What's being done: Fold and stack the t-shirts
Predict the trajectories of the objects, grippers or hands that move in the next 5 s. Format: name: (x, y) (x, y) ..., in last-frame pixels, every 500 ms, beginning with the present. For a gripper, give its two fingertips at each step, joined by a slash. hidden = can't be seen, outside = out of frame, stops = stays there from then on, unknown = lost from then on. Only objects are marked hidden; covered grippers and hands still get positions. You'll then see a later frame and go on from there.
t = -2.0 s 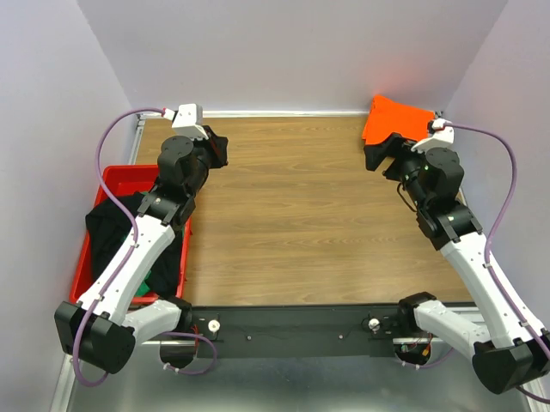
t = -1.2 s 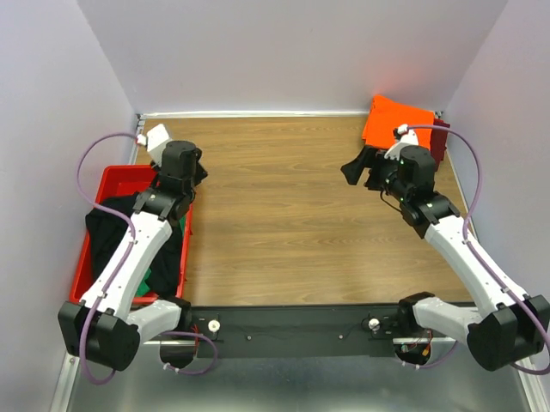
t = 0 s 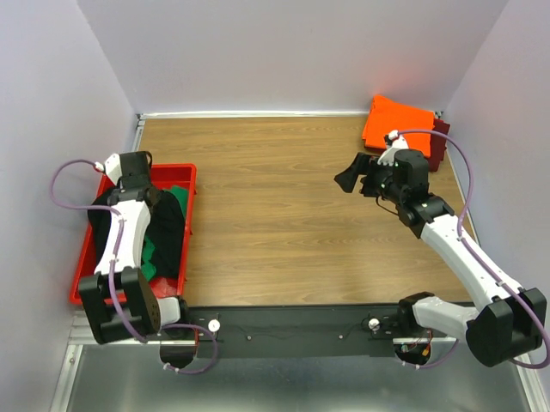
black t-shirt: (137, 233) (150, 184) (210, 151) (313, 184) (311, 184) (310, 184) (310, 184) (310, 184) (309, 182) (297, 182) (306, 175)
robot's left gripper: (150, 199)/(150, 199) (127, 145)/(127, 145) (216, 92)/(216, 92) (296, 151)/(306, 151) (252, 179)/(260, 177) (250, 176)/(258, 173) (249, 169)/(256, 165) (253, 170)/(256, 168) (252, 164)/(252, 164) (216, 133)/(216, 133) (188, 119)/(188, 119)
robot's right gripper: (337, 177)/(360, 179) (335, 177)/(358, 180) (337, 169)/(360, 172) (342, 172)/(366, 175) (317, 205)/(340, 208) (303, 206)/(326, 208) (298, 206)/(320, 207) (299, 208)/(315, 209) (312, 201)/(312, 201) (358, 170)/(358, 170) (404, 118)/(404, 118)

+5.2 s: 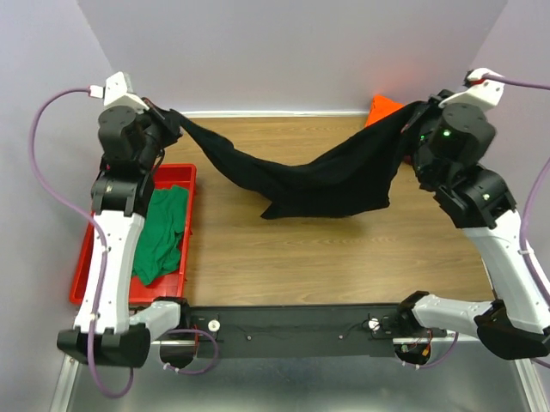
black t-shirt: (312, 172) (311, 181) (309, 185) (304, 181) (304, 181) (304, 181) (304, 181) (304, 177) (302, 161) (306, 149) (312, 160)
robot's left gripper: (177, 112)/(177, 112) (158, 96)/(158, 96) (199, 128)/(199, 128) (203, 141)/(203, 141) (205, 143)/(205, 143) (205, 142)/(205, 142) (205, 143)/(205, 143) (207, 144)/(207, 144) (198, 130)/(198, 130) (173, 102)/(173, 102) (189, 79)/(189, 79)
robot's right gripper: (422, 103)/(422, 103) (456, 58)/(456, 58) (354, 92)/(362, 93) (361, 145)/(376, 151) (349, 213)/(362, 219) (341, 218)/(353, 223) (344, 220)/(354, 224) (350, 220)/(350, 220) (379, 129)/(379, 129) (442, 67)/(442, 67) (402, 33)/(402, 33)

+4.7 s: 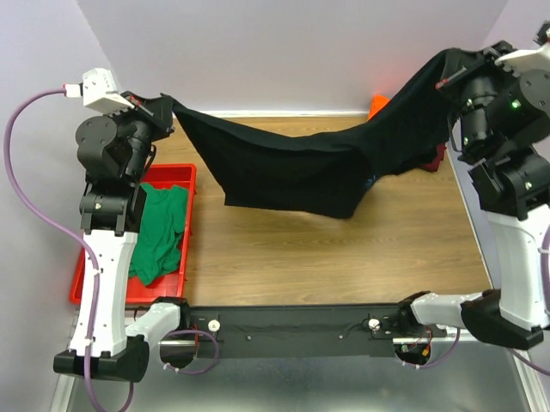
black t-shirt: (310, 152) (307, 142) (291, 80) (302, 150) (297, 164) (296, 170) (296, 174) (298, 178) stops
robot's left gripper: (170, 95)/(170, 95) (194, 48)/(194, 48) (163, 23)/(163, 23) (204, 166)/(204, 166) (208, 195)/(208, 195) (203, 202)/(203, 202) (196, 203)/(196, 203) (193, 209)/(193, 209) (195, 209)/(195, 209) (198, 210)/(198, 210) (200, 209)/(200, 209)
robot's right gripper: (449, 49)/(449, 49) (381, 35)/(381, 35) (407, 6)/(407, 6) (376, 178)/(376, 178) (376, 204)/(376, 204) (382, 214)/(382, 214) (390, 216)/(390, 216) (390, 218)/(399, 225) (377, 230)/(389, 239) (380, 192)/(391, 201) (382, 124)/(390, 133)

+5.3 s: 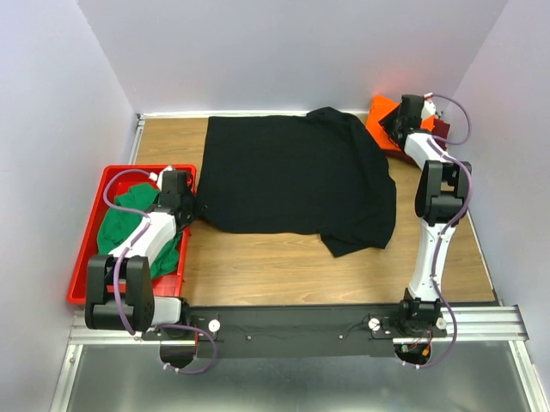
black t-shirt: (299, 179) (301, 179) (302, 179) (302, 179) (302, 179) (302, 179) (302, 179) (306, 179) (311, 180) stops
folded orange t-shirt: (400, 127) (407, 127) stops
folded maroon t-shirt: (409, 142) (417, 142) stops
robot's left gripper: (201, 210)/(201, 210) (202, 211)/(202, 211) (202, 211)/(202, 211) (202, 210)/(202, 210) (202, 209)/(202, 209) (203, 212)/(203, 212) (204, 212)/(204, 212) (204, 213)/(204, 213) (204, 216)/(204, 216) (207, 219)/(207, 219) (209, 218)/(209, 218)
robot's right gripper: (382, 121)/(389, 130) (394, 128)/(400, 137) (402, 128)/(408, 137) (402, 122)/(412, 133) (402, 154)/(412, 165) (399, 195)/(405, 201) (401, 188)/(406, 194) (414, 190)/(414, 190) (415, 183)/(426, 196) (365, 188)/(378, 195) (332, 244)/(347, 245)

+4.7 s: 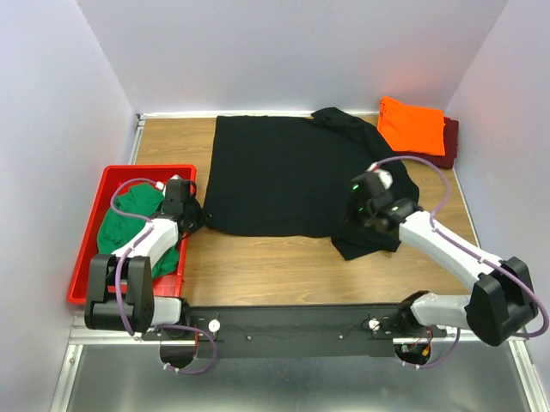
robot's right gripper: (343, 217)/(357, 221) (335, 251)/(348, 252) (341, 256)/(352, 256) (345, 254)/(345, 254) (339, 260)/(339, 260) (334, 250)/(349, 251) (369, 260)/(384, 269) (369, 269)/(386, 281) (374, 267)/(374, 267) (382, 255)/(382, 255) (389, 256)/(389, 256)

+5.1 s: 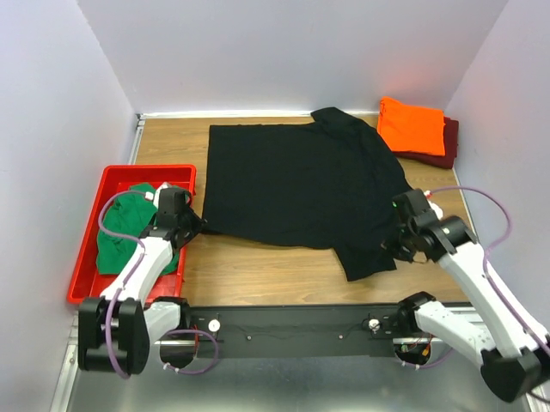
black t-shirt: (307, 190) (304, 179) (306, 173) (307, 170) stops
robot's left gripper: (204, 223)/(204, 223) (208, 201)/(208, 201) (208, 191)/(208, 191) (206, 192)/(206, 192) (206, 188)/(206, 188) (205, 185)/(205, 185) (204, 185)/(204, 185) (203, 184)/(208, 180) (205, 175)/(213, 171) (223, 173)/(230, 171) (223, 174)/(229, 172)
robot's right gripper: (385, 251)/(385, 251) (361, 198)/(361, 198) (367, 180)/(367, 180) (372, 169)/(372, 169) (373, 164)/(373, 164) (372, 158)/(372, 158) (371, 161)/(371, 161) (368, 158)/(369, 159) (365, 163)/(377, 172) (359, 182)/(372, 190) (360, 186)/(360, 186)

